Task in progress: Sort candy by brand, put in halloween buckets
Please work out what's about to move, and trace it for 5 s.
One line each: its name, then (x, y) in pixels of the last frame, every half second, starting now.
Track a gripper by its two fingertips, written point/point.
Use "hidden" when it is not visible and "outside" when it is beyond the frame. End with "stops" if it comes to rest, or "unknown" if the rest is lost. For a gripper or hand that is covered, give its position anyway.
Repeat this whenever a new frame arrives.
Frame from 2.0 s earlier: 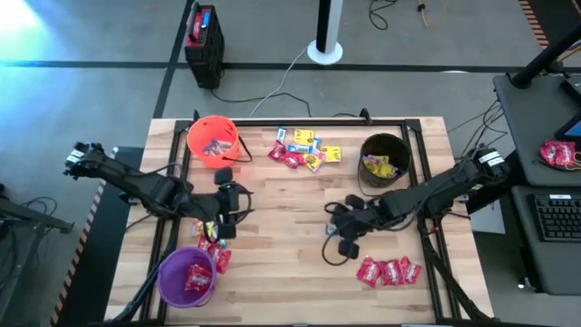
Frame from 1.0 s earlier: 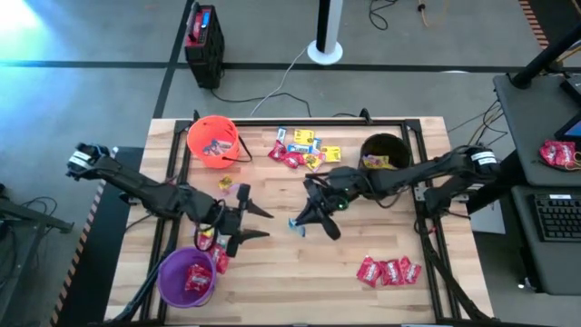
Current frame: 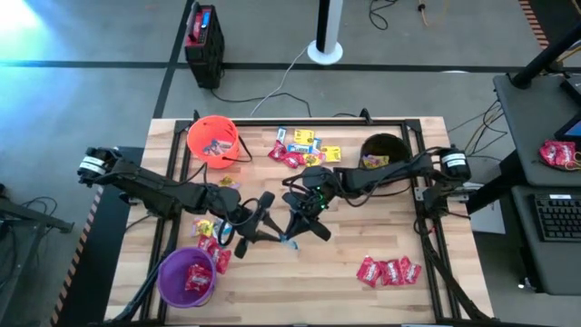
blue candy bar: (289, 242) (290, 240) (282, 229) (255, 177) hidden hidden hidden hidden hidden hidden hidden
robot's left gripper: (285, 235)/(282, 240) (283, 237)/(283, 238) (275, 227)/(275, 227) (248, 167)/(248, 167) (210, 131)/(210, 131) (212, 133)/(212, 133) (213, 134)/(214, 135) (208, 125)/(215, 131) (227, 127)/(233, 135) (240, 144)/(245, 154) (243, 153)/(247, 163)
robot's right gripper: (286, 238)/(286, 238) (286, 236)/(284, 233) (291, 223)/(289, 216) (293, 197)/(294, 190) (292, 193)/(294, 186) (292, 194)/(294, 186) (293, 190)/(296, 182) (304, 196)/(308, 188) (354, 248)/(357, 237) (369, 271)/(372, 259) (368, 267)/(371, 256)

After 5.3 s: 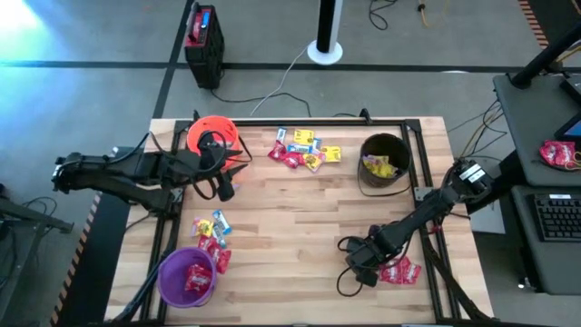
red Skittles packet: hidden hidden (298, 204) (280, 176) (274, 174) (272, 177) (252, 201) (201, 242) (186, 270) (185, 280) (188, 281)
robot's left gripper: (243, 153)/(247, 163) (252, 175)/(253, 186) (258, 186)/(259, 196) (260, 178)/(261, 188) (269, 177)/(271, 187) (271, 179)/(271, 179) (255, 203)/(255, 203) (188, 240)/(188, 240) (172, 280)/(172, 280) (177, 280)/(177, 282) (179, 277)/(179, 286)
robot's right gripper: (367, 263)/(367, 259) (343, 246)/(343, 246) (300, 196)/(300, 196) (282, 172)/(283, 171) (277, 172)/(277, 172) (276, 175)/(277, 173) (287, 177)/(293, 165) (289, 179)/(295, 168) (292, 167)/(298, 156) (294, 155)/(300, 145) (293, 166)/(299, 156)

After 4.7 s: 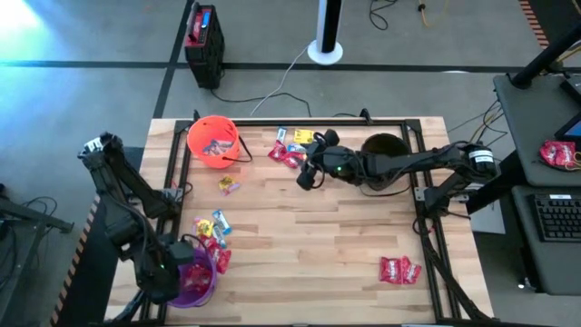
robot's left gripper: (178, 279)/(179, 284) (188, 264)/(187, 273) (217, 213)/(217, 221) (220, 213)/(220, 219) (228, 197)/(228, 197) (234, 193)/(236, 195) (226, 191)/(233, 198) (224, 185)/(231, 194) (226, 185)/(227, 185) (231, 190)/(231, 190) (244, 198)/(245, 201)
robot's right gripper: (293, 156)/(300, 146) (294, 178)/(298, 168) (280, 192)/(283, 179) (275, 193)/(278, 181) (283, 194)/(286, 182) (295, 187)/(299, 175) (299, 185)/(303, 173) stops

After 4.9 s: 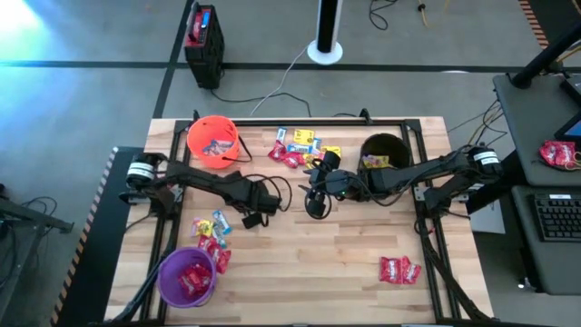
yellow and pink candy packet: hidden hidden hidden hidden hidden (282, 197) (285, 198) (288, 199) hidden hidden (379, 163)
robot's left gripper: (243, 199)/(243, 199) (239, 192)/(243, 203) (241, 196)/(245, 207) (245, 200)/(246, 204) (273, 200)/(273, 200) (279, 202)/(279, 202) (284, 204)/(283, 205) (281, 199)/(279, 205) (277, 179)/(278, 193) (277, 179)/(278, 193) (227, 182)/(230, 195)
robot's right gripper: (299, 185)/(304, 173) (300, 185)/(304, 173) (300, 185)/(304, 173) (300, 185)/(304, 173) (301, 196)/(303, 184) (288, 201)/(290, 187) (287, 203)/(287, 195) (299, 188)/(299, 188) (377, 150)/(377, 150) (374, 153)/(382, 150) (280, 193)/(282, 183)

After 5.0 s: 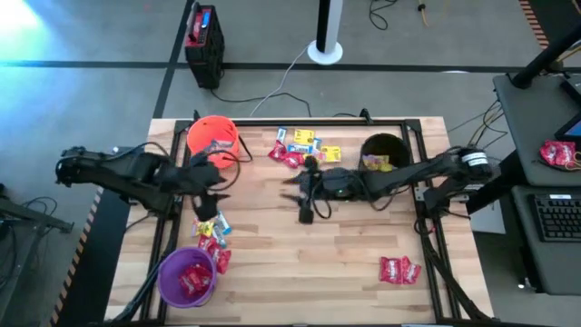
blue candy bar: (221, 222) (221, 222) hidden hidden hidden hidden (254, 225) (254, 225) (254, 225) hidden hidden
robot's left gripper: (227, 182)/(230, 195) (214, 194)/(215, 203) (219, 212)/(219, 212) (220, 216)/(220, 216) (222, 219)/(222, 219) (251, 218)/(251, 218) (253, 196)/(253, 196) (235, 179)/(235, 179) (225, 173)/(225, 173) (214, 169)/(214, 169) (213, 169)/(213, 169)
robot's right gripper: (280, 193)/(282, 183) (247, 204)/(248, 198) (273, 189)/(273, 188) (288, 185)/(289, 183) (288, 185)/(289, 183) (289, 186)/(289, 184) (290, 203)/(290, 201) (267, 216)/(267, 215) (257, 219)/(258, 218) (249, 224)/(257, 217) (250, 231)/(260, 223)

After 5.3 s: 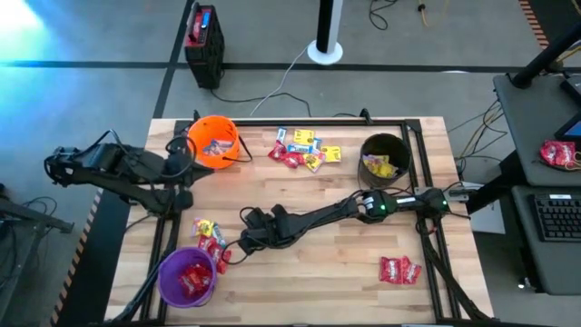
blue candy bar: hidden hidden (230, 163) (215, 128) (216, 139) (216, 146) stops
blue candy bar: (218, 236) (218, 236) (218, 236) (218, 236) (218, 236) (218, 236) (218, 236) (218, 236) (218, 236) (222, 238) (228, 242)
robot's left gripper: (215, 171)/(215, 171) (214, 172)/(214, 172) (208, 165)/(208, 165) (209, 162)/(209, 162) (211, 159)/(211, 159) (225, 186)/(225, 186) (221, 216)/(221, 216) (208, 220)/(208, 220) (207, 222)/(207, 222) (206, 227)/(206, 227) (220, 235)/(220, 235)
robot's right gripper: (254, 228)/(258, 224) (252, 219)/(252, 218) (240, 164)/(240, 164) (224, 130)/(224, 130) (225, 135)/(228, 129) (252, 137)/(253, 131) (280, 158)/(280, 154) (286, 163)/(287, 158) (292, 162)/(292, 159) (301, 157)/(302, 155) (301, 158)/(301, 156)

